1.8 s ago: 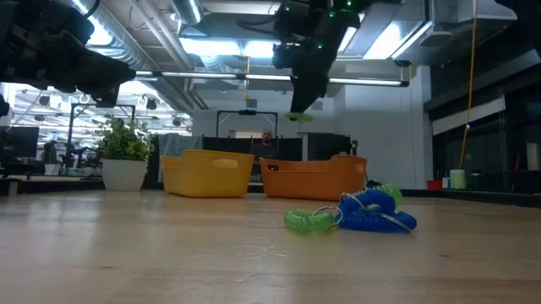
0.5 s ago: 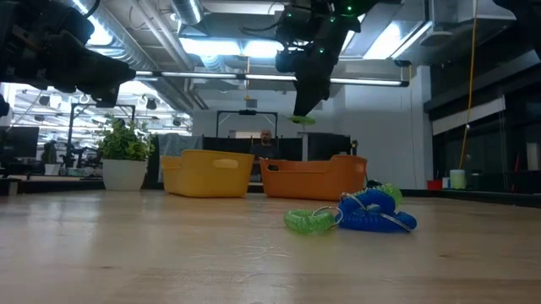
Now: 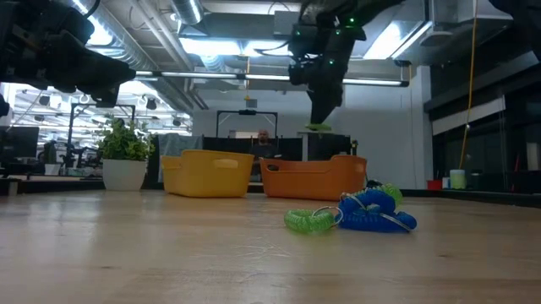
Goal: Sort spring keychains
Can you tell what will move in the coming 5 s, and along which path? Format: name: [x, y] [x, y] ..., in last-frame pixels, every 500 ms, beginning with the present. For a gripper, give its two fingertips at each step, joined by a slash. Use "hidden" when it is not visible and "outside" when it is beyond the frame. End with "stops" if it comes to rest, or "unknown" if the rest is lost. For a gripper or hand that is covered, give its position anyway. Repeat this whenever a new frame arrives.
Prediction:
green spring keychain: [318, 127] [311, 124] [313, 135] [316, 159] hidden hidden hidden hidden hidden hidden hidden
robot's right gripper: [312, 130]/[312, 130] [301, 125]/[301, 126] [306, 133]/[306, 133] [313, 164]/[313, 164] [316, 168]/[319, 168] [305, 130]/[304, 140] [332, 116]/[320, 127] [303, 102]/[290, 111] [311, 164]/[299, 167] [311, 202]/[299, 200] [306, 214]/[294, 211]

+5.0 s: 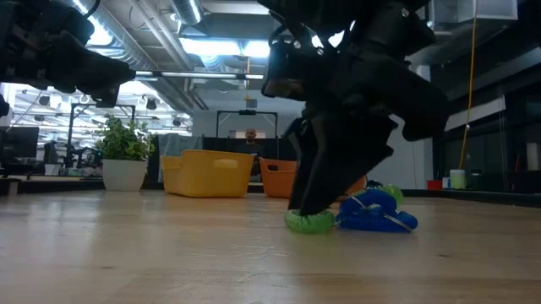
green spring keychain: [310, 221] [326, 220] [307, 218] [245, 189] [228, 169] [226, 159] [225, 150] [244, 122] [275, 89] [294, 111] [302, 145]
blue spring keychain: [378, 221] [390, 220] stops
robot's right gripper: [306, 214]/[294, 211] [322, 222]/[306, 216] [299, 213]/[297, 212] [244, 176]/[244, 176] [229, 157]/[229, 158] [229, 157]/[229, 157] [223, 152]/[223, 152] [224, 79]/[224, 79] [278, 87]/[278, 87] [295, 108]/[295, 109] [304, 135]/[304, 135]

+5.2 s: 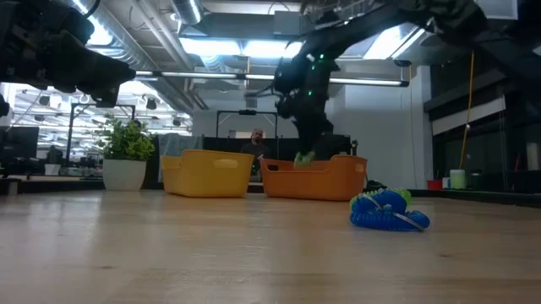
green spring keychain: [383, 201] [383, 201] [383, 201] [383, 201] [383, 201] [383, 201] [383, 201] [379, 203] [373, 206] hidden [346, 209]
blue spring keychain: [378, 203] [378, 203] [378, 203] [378, 203] [378, 203] [378, 203] [378, 203] [371, 203] [360, 204] stops
robot's right gripper: [304, 154]/[304, 154] [306, 166]/[309, 167] [321, 153]/[323, 155] [293, 116]/[292, 124] [339, 131]/[325, 139] [359, 158]/[349, 156] [389, 188]/[378, 186] [383, 214]/[372, 212] [350, 211]/[344, 205] [342, 207]/[342, 207] [308, 190]/[308, 190]

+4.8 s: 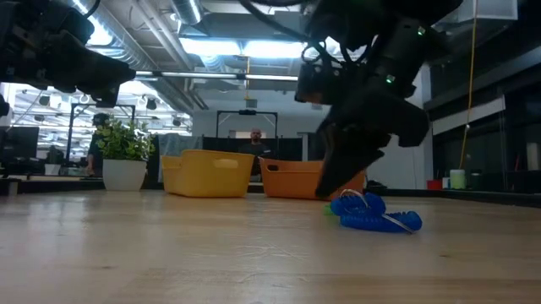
green spring keychain: [346, 209] [346, 209] [346, 209] [346, 209] [346, 209] hidden hidden [325, 187] [265, 108] [265, 97] [284, 108]
robot's right gripper: [318, 196]/[318, 196] [320, 185]/[319, 185] [325, 164]/[318, 165] [329, 166]/[322, 168] [334, 198]/[328, 196] [348, 210]/[342, 206] [357, 229]/[356, 228] [344, 206]/[343, 205] [263, 106]/[263, 107] [245, 66]/[245, 67] [267, 94]/[267, 95]

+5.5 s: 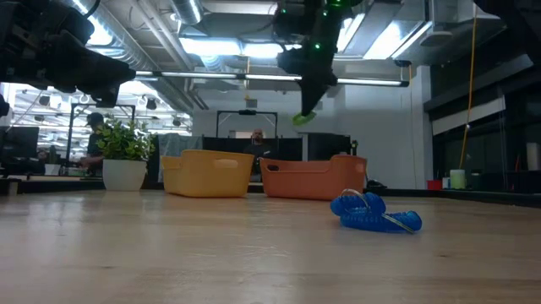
blue spring keychain: [381, 221] [381, 221] [381, 221] [381, 221] [381, 221] [381, 221] [381, 221] [381, 221] [374, 220] stops
robot's right gripper: [304, 116]/[304, 116] [320, 138]/[320, 138] [327, 173]/[328, 173] [319, 173]/[321, 173] [304, 143]/[308, 143] [287, 119]/[291, 127] [297, 97]/[293, 110] [366, 186]/[349, 188] [369, 217]/[354, 214] [354, 216]/[350, 215] [355, 214]/[347, 214]

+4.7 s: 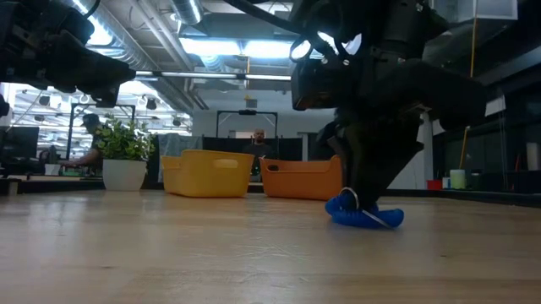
blue spring keychain: [351, 205] [353, 207] [355, 209] [332, 182] [290, 148] [224, 105] [197, 87] [211, 95] [223, 109] [225, 138] [224, 148]
blue spring keychain: [368, 218] [372, 221] [377, 224] [382, 223] stops
robot's right gripper: [354, 216]/[350, 215] [356, 213]/[348, 214] [363, 213]/[357, 214] [354, 191]/[349, 192] [298, 144]/[296, 145] [215, 94]/[214, 96] [188, 76]/[189, 77] [200, 83]/[201, 84] [218, 98]/[219, 99] [217, 137]/[219, 137] [215, 141]/[219, 143]

